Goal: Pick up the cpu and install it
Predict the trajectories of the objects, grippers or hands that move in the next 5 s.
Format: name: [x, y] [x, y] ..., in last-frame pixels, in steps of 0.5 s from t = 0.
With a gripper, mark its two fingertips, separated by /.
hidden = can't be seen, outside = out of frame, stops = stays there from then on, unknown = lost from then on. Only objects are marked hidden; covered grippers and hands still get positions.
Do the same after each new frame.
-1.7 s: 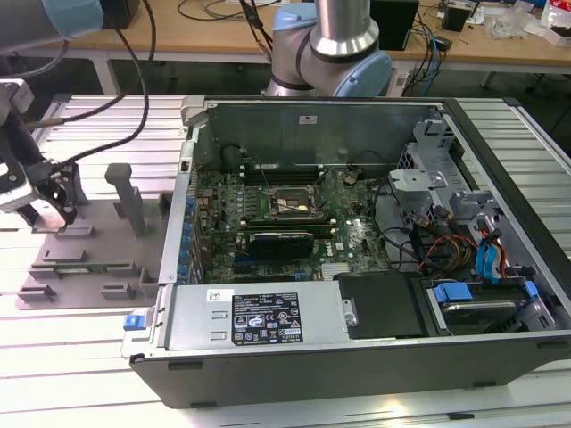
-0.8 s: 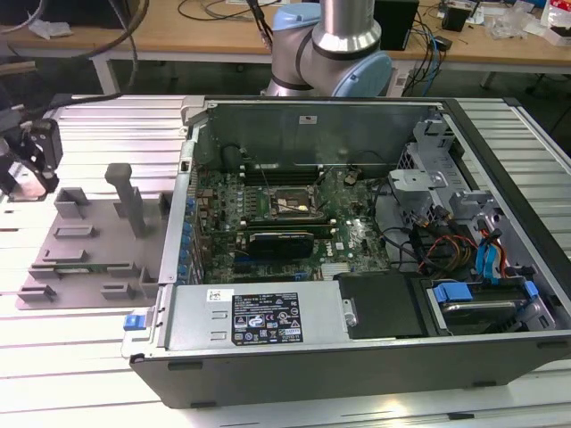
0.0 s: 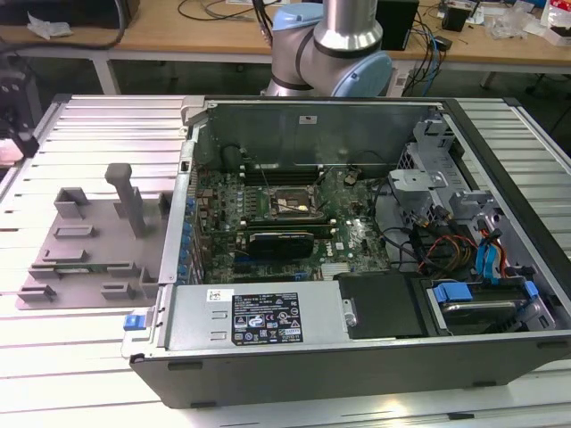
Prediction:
silver square CPU: [5, 152] hidden hidden hidden [4, 113] [24, 113] [45, 113] [76, 113] [115, 113] [142, 113] [167, 113]
gripper: [35, 159]/outside [20, 135]/outside [13, 125]/outside [22, 125]/outside [38, 124]/outside [57, 124]/[15, 126] [85, 124]/[43, 126] [112, 124]/[71, 126] [143, 123]/[103, 125] [171, 123]/[131, 125] [194, 123]/[155, 125]

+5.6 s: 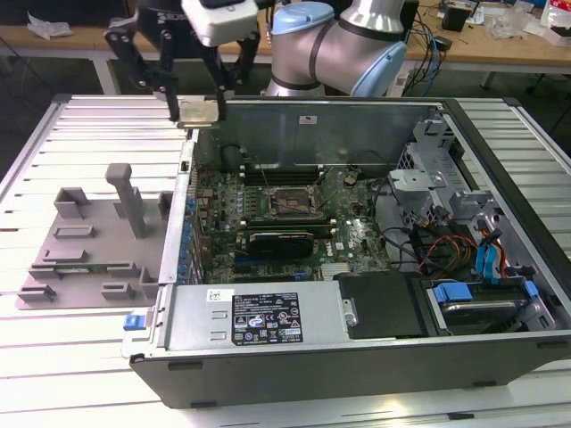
silver square CPU: [198, 113] [224, 113] [249, 114] [275, 114] [295, 114] [296, 117] [299, 125] [299, 128] [299, 130] [298, 133] [298, 137]
gripper: [224, 122]/[185, 124] [244, 122]/[206, 124] [267, 122]/[228, 123] [300, 121]/[263, 123] [313, 121]/[275, 123] [314, 126]/[277, 127] [317, 131]/[280, 132] [316, 133]/[280, 135] [316, 135]/[280, 137] [316, 136]/[280, 138] [315, 143]/[280, 145]

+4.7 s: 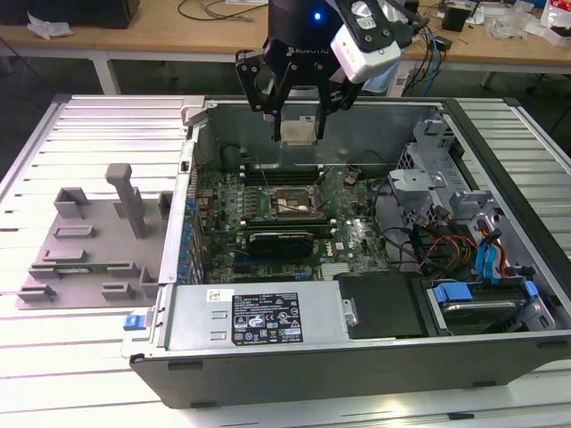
silver square CPU: [298, 134] [298, 139] [299, 145] [299, 149] [298, 152] stops
gripper: [315, 140]/[280, 141] [316, 144]/[280, 146] [316, 149]/[281, 151] [316, 155]/[283, 156] [315, 157]/[282, 159] [314, 157]/[282, 159] [313, 156]/[282, 158] [313, 155]/[282, 156] [312, 154]/[282, 156] [312, 158]/[282, 159] [311, 160]/[281, 162]

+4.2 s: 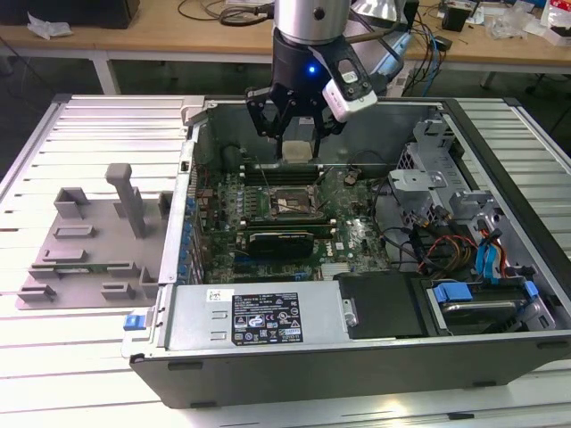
silver square CPU: [297, 152] [297, 154] [296, 156] [296, 159] [295, 161] stops
gripper: [312, 156]/[282, 157] [311, 158]/[282, 160] [310, 163]/[281, 164] [310, 163]/[281, 165] [310, 163]/[281, 165] [310, 164]/[281, 165] [311, 165]/[282, 164] [312, 167]/[283, 163] [313, 169]/[284, 162] stops

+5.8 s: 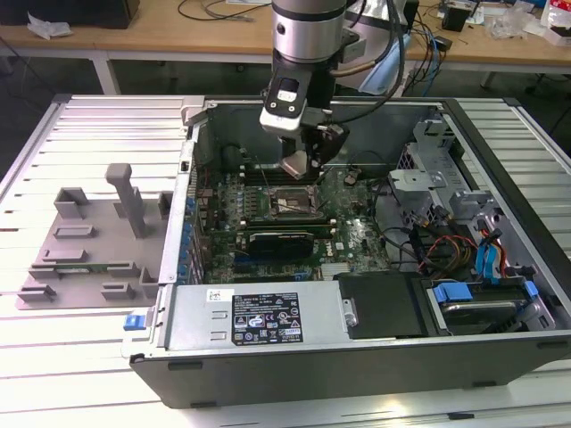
silver square CPU: [296, 165] [297, 166] [297, 167] [298, 169] [298, 171] [297, 177] [295, 184] [295, 187] [294, 190] stops
gripper: [311, 175]/[291, 160] [310, 178]/[294, 160] [308, 180]/[297, 160] [305, 181]/[299, 161] [304, 183]/[300, 162] [304, 189]/[297, 169] [303, 196]/[296, 177] [302, 201]/[295, 182] [299, 206]/[295, 186] stops

